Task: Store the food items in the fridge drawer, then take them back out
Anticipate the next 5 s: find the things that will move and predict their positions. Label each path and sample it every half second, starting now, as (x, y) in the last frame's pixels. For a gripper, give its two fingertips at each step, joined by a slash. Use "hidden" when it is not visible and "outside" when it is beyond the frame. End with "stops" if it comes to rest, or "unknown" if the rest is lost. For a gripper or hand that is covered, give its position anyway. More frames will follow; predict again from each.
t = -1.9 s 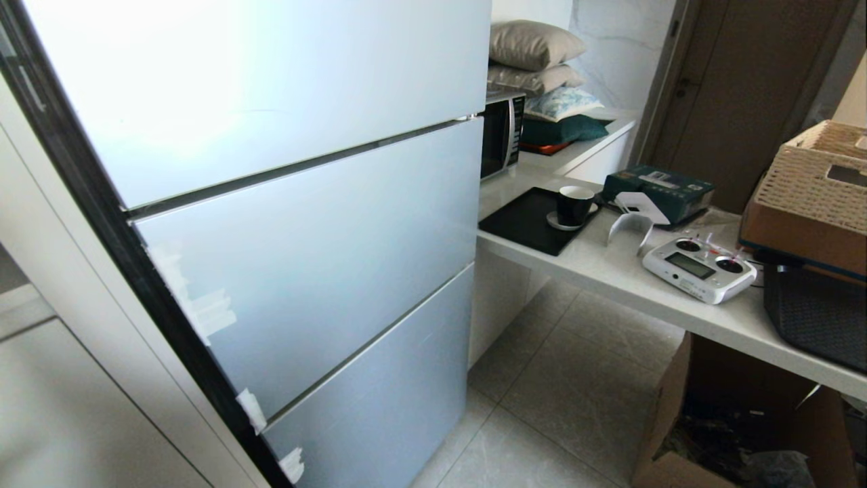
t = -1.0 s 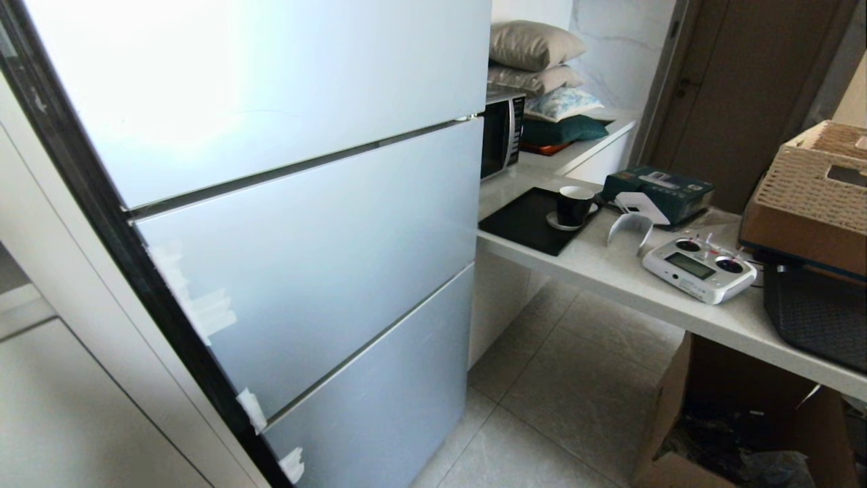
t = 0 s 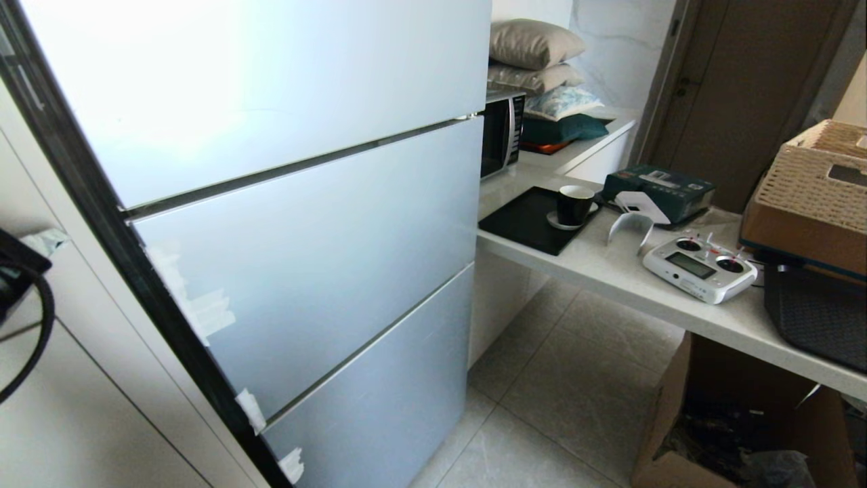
left gripper: (65, 240)/(58, 233) (123, 250)/(118, 245) (146, 260)/(142, 255) (156, 271)/(152, 266) (164, 279)/(158, 272) (198, 326)/(192, 318) (214, 405)/(206, 394) (124, 353)/(116, 343) (117, 295)/(109, 287) (150, 272)/(145, 266) (156, 271)/(152, 265)

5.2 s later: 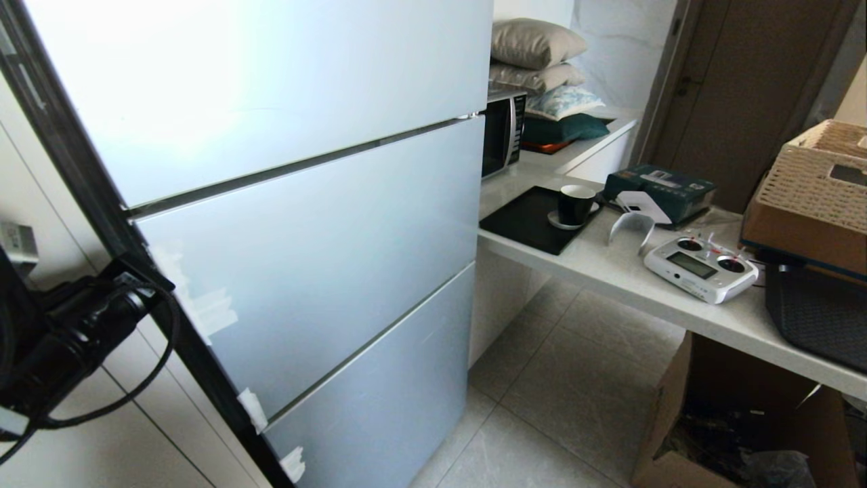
silver fridge door: (328, 253) (338, 259) (344, 269) (353, 277) (374, 286) (483, 293) (609, 278) (637, 249) (635, 231) (638, 235) (639, 239)
left gripper: (157, 270)/(153, 263) (183, 289)/(177, 281) (216, 320)/(209, 311) (246, 345)/(239, 337) (266, 356)/(259, 347) (179, 343)/(172, 333) (14, 317)/(7, 308) outside outside outside outside

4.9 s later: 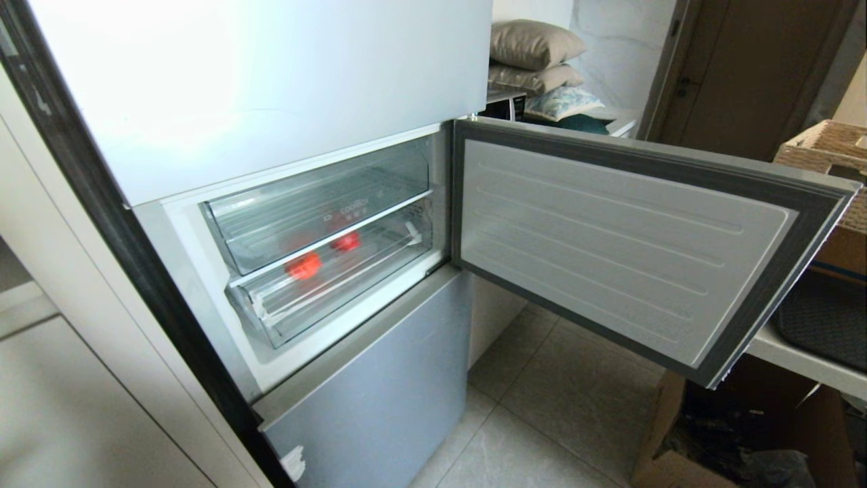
silver fridge door: (639, 239) (639, 240) (702, 257) (775, 276) (866, 305) (862, 343) stops
clear plastic fridge drawer: (333, 268) (333, 268) (397, 262) (468, 256) (591, 266) (691, 290) (698, 291) stops
red pomegranate: (344, 239) (344, 239) (403, 235) (469, 230) (578, 240) (676, 260) stops
small orange pumpkin: (302, 264) (302, 264) (362, 256) (430, 248) (536, 252) (625, 267) stops
right gripper: outside outside outside outside outside outside outside outside (693, 340)/(717, 335) (636, 323)/(672, 317) (592, 308)/(638, 301)

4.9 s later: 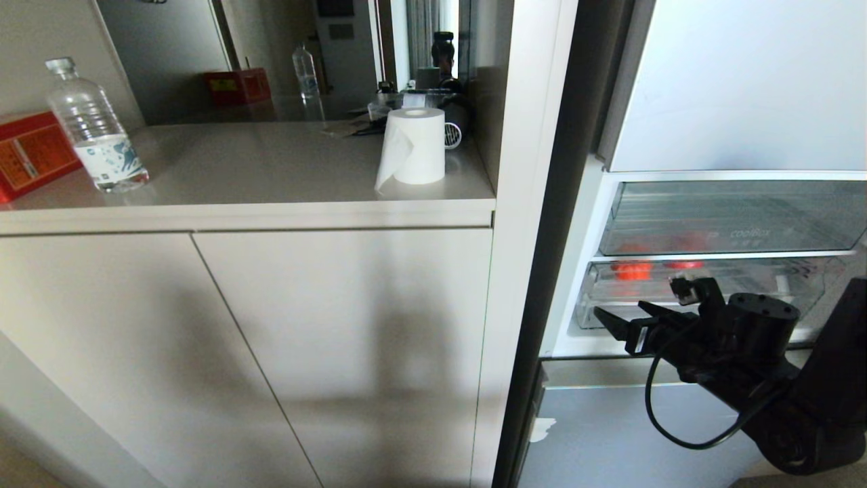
clear plastic fridge drawer: (698, 291) (698, 291) (698, 291) (698, 291) (701, 293) (716, 304) (730, 318) stops
red pomegranate: (683, 262) (683, 262) (683, 262) (683, 262) (686, 263) (702, 273) (722, 289) (733, 296) stops
small orange pumpkin: (631, 268) (631, 268) (631, 268) (631, 268) (633, 270) (645, 281) (662, 298) (669, 305) stops
right gripper: (595, 310)/(639, 304) (585, 300)/(635, 295) (580, 291)/(627, 285) (583, 289)/(608, 285) (588, 292)/(596, 290) (600, 314)/(608, 312) (614, 349)/(629, 347) (620, 383)/(655, 380) (677, 328)/(719, 328) (768, 264)/(787, 261) (741, 278)/(760, 268)

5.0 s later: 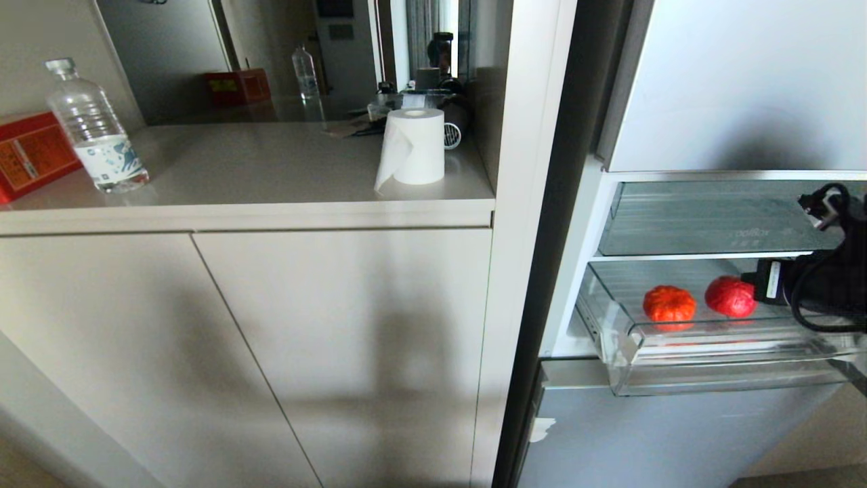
clear plastic fridge drawer: (734, 323) (739, 331) (744, 339) (749, 347) (753, 354) (758, 362) stops
red pomegranate: (732, 297) (742, 307) (753, 316) (763, 325) (773, 334) (783, 342) (788, 347) stops
small orange pumpkin: (669, 305) (678, 316) (688, 327) (696, 338) (705, 347) (713, 356) (718, 362) stops
right gripper: (741, 278)/(760, 268) (749, 304)/(765, 294) (756, 331)/(769, 319) (766, 349)/(777, 337) (779, 353)/(791, 340) (793, 356)/(806, 344) (795, 353)/(810, 340) (779, 339)/(799, 326) (764, 326)/(787, 312) (753, 327)/(779, 312) (746, 333)/(778, 316)

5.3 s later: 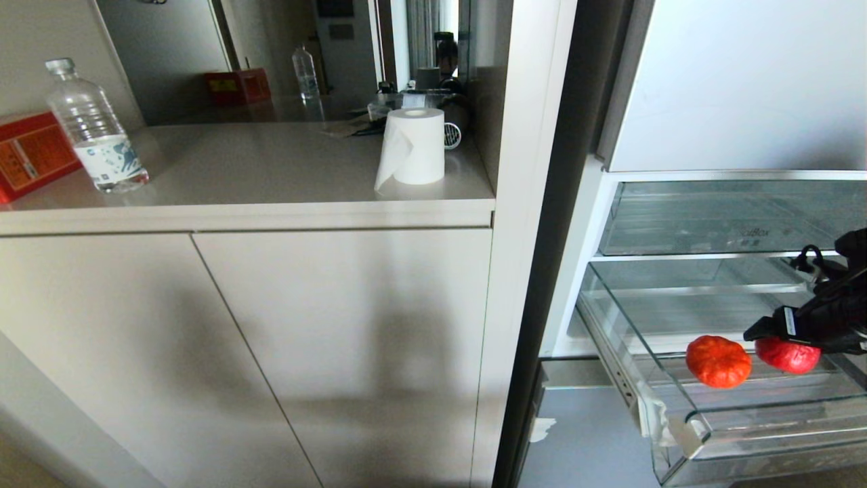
silver fridge door: (862, 346) (862, 346) (862, 346) (862, 346) (862, 346) (862, 346) (862, 346) (862, 346) (862, 346) (855, 320) (820, 285)
clear plastic fridge drawer: (760, 366) (760, 366) (760, 366) (760, 366) (760, 366) (760, 366) (760, 366) (760, 366) (760, 366) (726, 351) (589, 317)
red pomegranate: (788, 347) (786, 348) (803, 327) (826, 317) (843, 306) (845, 304) (847, 311) (853, 312) (864, 339) (862, 332) (866, 291)
small orange pumpkin: (718, 362) (718, 362) (718, 362) (718, 362) (718, 362) (718, 362) (718, 362) (718, 362) (718, 362) (681, 349) (557, 314)
right gripper: (744, 336)/(778, 317) (750, 340)/(780, 323) (765, 319)/(793, 304) (787, 307)/(810, 292) (804, 297)/(827, 283) (806, 295)/(829, 281) (807, 300)/(831, 286) (814, 301)/(837, 287) (825, 327)/(848, 313) (825, 320)/(848, 308) (839, 281)/(860, 271)

